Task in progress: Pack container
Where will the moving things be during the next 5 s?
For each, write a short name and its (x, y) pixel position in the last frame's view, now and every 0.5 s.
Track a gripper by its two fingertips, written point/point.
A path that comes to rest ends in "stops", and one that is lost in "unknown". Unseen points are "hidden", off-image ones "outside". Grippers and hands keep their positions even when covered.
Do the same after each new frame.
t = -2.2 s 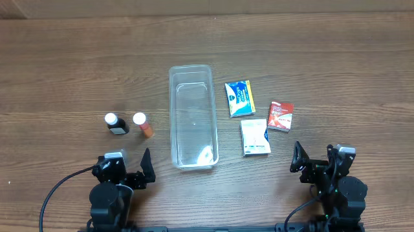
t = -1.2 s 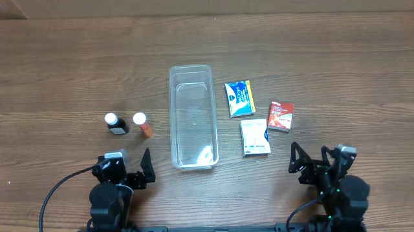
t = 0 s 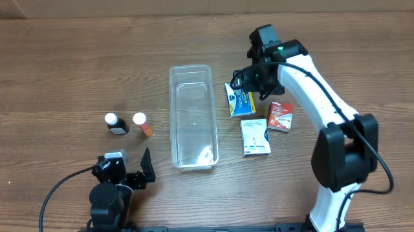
blue and yellow VapoDrops box: (240, 99) (240, 99) (241, 99) (244, 84) (203, 89) (191, 94) (190, 102) (190, 108) stops
white box with blue print: (256, 137) (256, 137) (256, 137) (256, 137) (256, 137) (256, 137) (256, 137) (256, 137) (256, 137) (256, 137) (253, 125)
robot's right gripper: (237, 91)/(266, 90) (231, 92)/(259, 86) (230, 102)/(257, 97) (236, 90)/(259, 86) (185, 90)/(211, 86) (178, 98)/(203, 96) (174, 95)/(203, 94) (174, 84)/(204, 78) (248, 91)/(282, 92) (243, 139)/(273, 138) (246, 138)/(267, 137)

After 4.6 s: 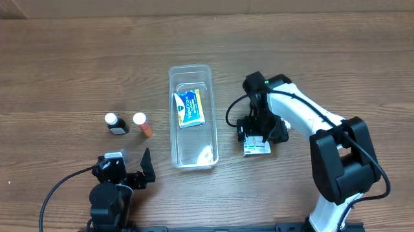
white box with blue print: (256, 137) (253, 122) (218, 122) (188, 129) (191, 137) (195, 144) (196, 147) stops
robot's right gripper: (244, 144)/(274, 143) (244, 131)/(265, 131) (209, 116)/(232, 112) (183, 138)/(207, 133) (181, 144)/(208, 139) (205, 153)/(207, 152) (198, 153)/(200, 153) (189, 142)/(189, 142) (200, 139)/(200, 139) (195, 172)/(195, 172) (192, 171)/(192, 171)

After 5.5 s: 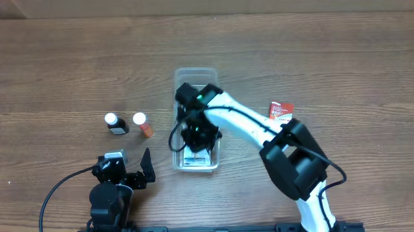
blue and yellow VapoDrops box: hidden (195, 107) hidden (188, 114) hidden (193, 103) hidden hidden hidden (193, 100) (192, 100)
white box with blue print: (197, 149) (198, 146) (197, 147) (191, 152) (191, 146) (194, 139) (194, 136) stops
robot's right gripper: (196, 150)/(196, 150) (200, 137)/(200, 137) (196, 151)/(196, 151) (191, 169)/(191, 169) (189, 156)/(189, 156) (191, 122)/(191, 122) (199, 120)/(199, 120) (190, 144)/(190, 144) (194, 109)/(194, 109) (198, 108)/(198, 108) (195, 121)/(195, 121)

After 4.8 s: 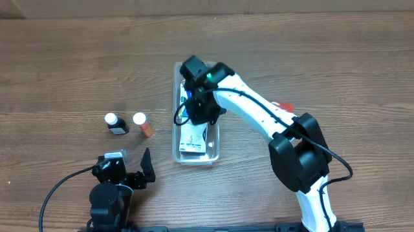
red and white box: (280, 117) (280, 117) (280, 117) (280, 117) (280, 117) (280, 117) (280, 117) (278, 113) (259, 100) (196, 100) (185, 106)
robot's right gripper: (199, 122)/(199, 122) (190, 108)/(190, 108) (194, 113)/(194, 113) (191, 103)/(191, 103) (213, 67)/(238, 65) (278, 75)/(310, 86) (270, 110)/(298, 119) (270, 113)/(290, 120) (248, 80)/(270, 84) (180, 98)/(202, 97) (175, 100)/(207, 97)

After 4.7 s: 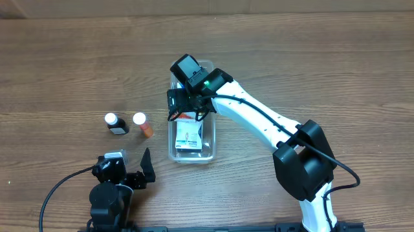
dark bottle with white cap: (116, 124) (116, 124) (116, 124) (116, 124) (116, 124) (116, 124) (116, 124) (114, 124) (109, 119) (115, 92) (160, 67)
robot's left gripper: (115, 153)/(147, 150) (115, 153)/(147, 150) (111, 149)/(145, 146) (62, 144)/(101, 127) (54, 96)/(95, 82) (86, 126)/(113, 115) (100, 125)/(117, 119) (106, 127)/(118, 124) (106, 125)/(115, 123) (97, 99)/(106, 97) (157, 58)/(166, 62)
robot's right gripper: (173, 106)/(202, 104) (210, 59)/(246, 62) (320, 39)/(349, 61) (317, 39)/(345, 61) stops

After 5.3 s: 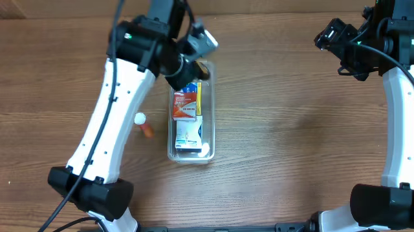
dark bottle with white cap: (199, 72) (201, 93) (201, 104) (206, 111) (209, 116) stops
robot's left gripper: (188, 70)/(194, 77) (192, 88)/(195, 96) (192, 99)/(195, 107) (197, 107)/(200, 114) (199, 99)/(207, 122) (193, 84)/(209, 109) (129, 90)/(154, 92) (136, 123)/(154, 121) (131, 122)/(151, 119) (135, 122)/(156, 119) (130, 119)/(154, 115)

